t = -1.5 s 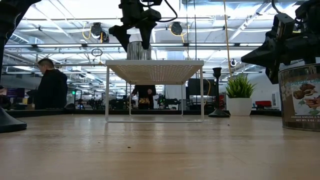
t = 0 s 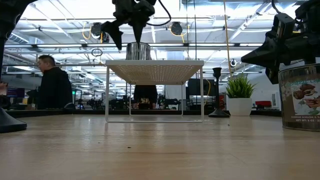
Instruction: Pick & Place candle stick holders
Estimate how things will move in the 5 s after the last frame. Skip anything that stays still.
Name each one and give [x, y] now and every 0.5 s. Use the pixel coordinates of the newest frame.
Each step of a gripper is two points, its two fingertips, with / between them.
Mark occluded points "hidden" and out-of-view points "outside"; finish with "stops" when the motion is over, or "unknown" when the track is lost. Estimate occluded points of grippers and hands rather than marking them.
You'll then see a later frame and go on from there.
robot's left gripper: [118, 49]/[135, 42] [111, 25]/[124, 14] [105, 6]/outside [111, 14]/outside [95, 30]/[102, 8] [71, 41]/[72, 16] [62, 52]/[65, 28] [61, 52]/[64, 28] [61, 53]/[63, 29] stops
robot's right gripper: [241, 61]/[241, 61] [241, 60]/[241, 61] [241, 60]/[241, 61] [241, 61]/[241, 62] [240, 60]/[240, 60] [238, 46]/[238, 49] [245, 5]/[238, 19] outside outside/[234, 14] [269, 33]/[270, 44] [265, 33]/[266, 43]

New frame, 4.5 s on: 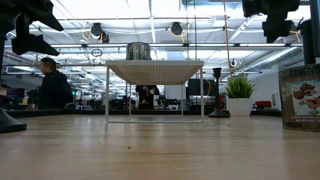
robot's right gripper: [269, 33]/[270, 44] [265, 33]/[266, 43] [264, 29]/[264, 46] [261, 27]/[264, 45] [250, 19]/[253, 41] [249, 17]/[254, 44] [243, 14]/[248, 41] [261, 11]/[259, 39] [302, 12]/[283, 46] outside/[295, 56] outside/[290, 68]

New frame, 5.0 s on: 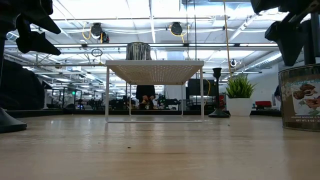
candle tin with floral label: [303, 98] [303, 98] [303, 98] [305, 98] [304, 98] [303, 98] [302, 98] [297, 98] [275, 59] [226, 14] [164, 2]
robot's right gripper: outside/[290, 68] outside/[288, 75] outside/[291, 89] outside/[305, 103] outside/[297, 103] [316, 96]/[287, 101] [314, 96]/[288, 101] [300, 97]/[281, 101] [276, 62]/[260, 78] outside/[219, 22] outside

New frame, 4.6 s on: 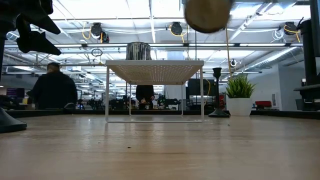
candle tin with floral label: [209, 7] [153, 1] [142, 15] [139, 26] [135, 36] [134, 42] stops
robot's right gripper: outside/[206, 14] outside outside/[144, 18] [125, 18]/[135, 35] [124, 26]/[134, 39] [120, 18]/[131, 32] outside/[130, 16] [137, 11]/[140, 17] [142, 30]/[142, 30] [137, 29]/[137, 29] [138, 34]/[138, 34]

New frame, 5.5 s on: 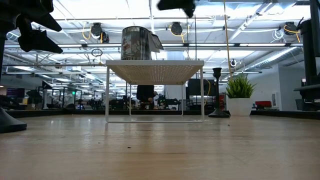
robot's left gripper: [64, 51]/[61, 30] [63, 51]/[62, 29] [66, 45]/[66, 19] [68, 40]/[67, 11] stops
robot's right gripper: [159, 9]/[159, 9] [204, 22]/[204, 22] [214, 44]/[216, 45] [215, 56]/[221, 58] [216, 68]/[224, 69] [215, 75]/[222, 76] [213, 70]/[220, 71] [219, 70]/[226, 72] [217, 65]/[224, 67] [218, 65]/[225, 68] [220, 75]/[227, 78]

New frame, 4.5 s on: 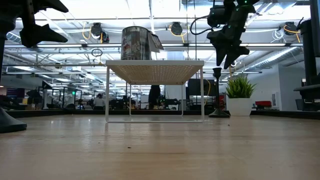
black candlestick holder: [218, 93] [218, 92] [219, 90] [219, 88] [205, 55] [192, 32] [183, 45] [179, 50] stops
robot's right gripper: [218, 65]/[225, 68] [220, 75]/[227, 78] [220, 77]/[222, 78] [223, 68]/[224, 68] [223, 37]/[224, 37] [203, 10]/[204, 11] [190, 29]/[190, 30] [188, 35]/[188, 36] stops

